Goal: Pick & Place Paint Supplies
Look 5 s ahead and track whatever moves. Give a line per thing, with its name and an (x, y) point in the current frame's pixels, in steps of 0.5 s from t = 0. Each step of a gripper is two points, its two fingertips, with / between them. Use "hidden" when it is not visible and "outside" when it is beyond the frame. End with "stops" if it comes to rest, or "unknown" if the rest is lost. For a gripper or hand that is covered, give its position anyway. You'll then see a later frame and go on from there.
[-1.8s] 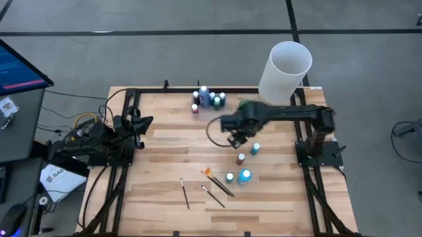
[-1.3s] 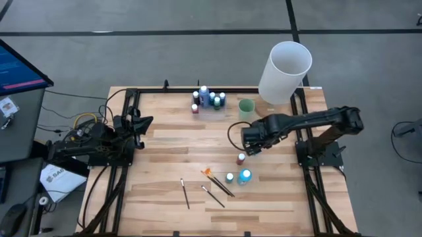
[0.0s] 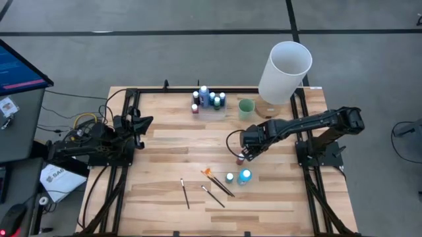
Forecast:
teal paint bottle: hidden (243, 142) (231, 124) hidden hidden (230, 114) stops
robot's right gripper: (254, 149)/(258, 146) (248, 135)/(249, 135) (237, 126)/(238, 125) (224, 131)/(226, 125) (220, 125)/(228, 120) (223, 126)/(231, 124) (226, 124)/(234, 122) (226, 123)/(235, 122) (224, 126)/(233, 125) (221, 122)/(230, 121) (222, 121)/(231, 120)

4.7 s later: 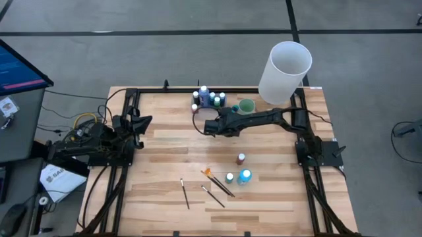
robot's right gripper: (222, 120)/(231, 120) (223, 120)/(231, 120) (225, 120)/(233, 120) (225, 119)/(233, 120) (224, 119)/(232, 119) (227, 122)/(232, 122) (230, 133)/(230, 133) (226, 120)/(226, 119) (228, 116)/(228, 116) (230, 116)/(230, 116) (231, 126)/(231, 126)

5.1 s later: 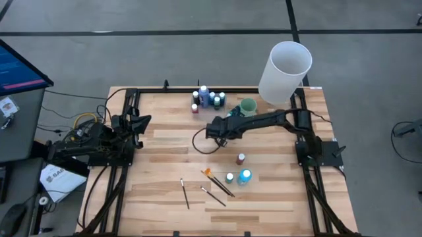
teal paint bottle: (231, 115) hidden hidden hidden (240, 115) (239, 116) (238, 116) (236, 117) (234, 121) (228, 122) (229, 129)
robot's right gripper: (229, 124)/(229, 124) (231, 106)/(231, 106) (232, 108)/(232, 108) (230, 123)/(230, 123) (236, 135)/(236, 135) (237, 128)/(247, 125) (232, 125)/(243, 121) (232, 126)/(240, 124) (231, 131)/(234, 130) (230, 132)/(234, 131) (233, 141)/(237, 142)

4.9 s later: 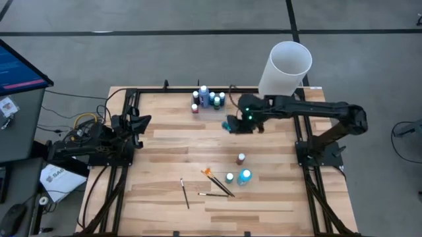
teal paint bottle: (229, 127) (232, 137) (235, 144) (237, 146) (233, 146) (231, 144) stops
robot's right gripper: (230, 133)/(234, 133) (234, 149)/(238, 150) (236, 147)/(241, 148) (235, 152)/(240, 152) (230, 145)/(236, 145) (227, 135)/(236, 133) (226, 139)/(234, 137) (225, 145)/(233, 141) (224, 144)/(233, 141) stops

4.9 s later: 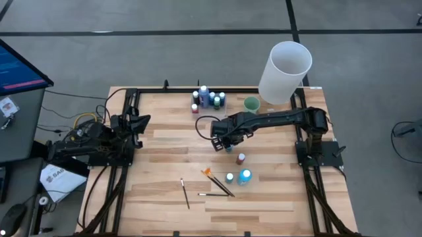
teal paint bottle: (229, 146) hidden (218, 108) (219, 107) (220, 107) stops
robot's right gripper: (227, 143)/(231, 141) (218, 124)/(222, 123) (221, 101)/(225, 101) (219, 104)/(224, 103) (219, 104)/(224, 103) (219, 106)/(224, 105) (219, 107)/(224, 106) (215, 103)/(223, 101) (217, 138)/(224, 132) (224, 151)/(232, 144) (247, 150)/(257, 145)

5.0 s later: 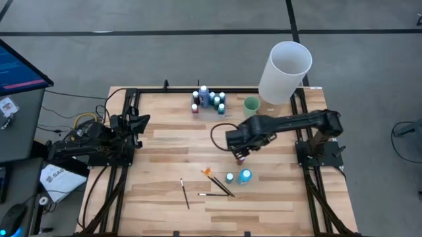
reddish-brown paint bottle: (241, 159) (241, 159) (241, 159) (240, 159) (240, 158) (236, 153) (220, 130) (211, 113) (212, 108) stops
robot's right gripper: (247, 149)/(257, 144) (239, 158)/(248, 152) (236, 159)/(245, 153) (237, 158)/(244, 153) (239, 157)/(243, 155) (236, 153)/(240, 151) (221, 125)/(225, 123) (211, 110)/(215, 108) (213, 104)/(217, 103) (215, 107)/(219, 105) (215, 108)/(220, 106)

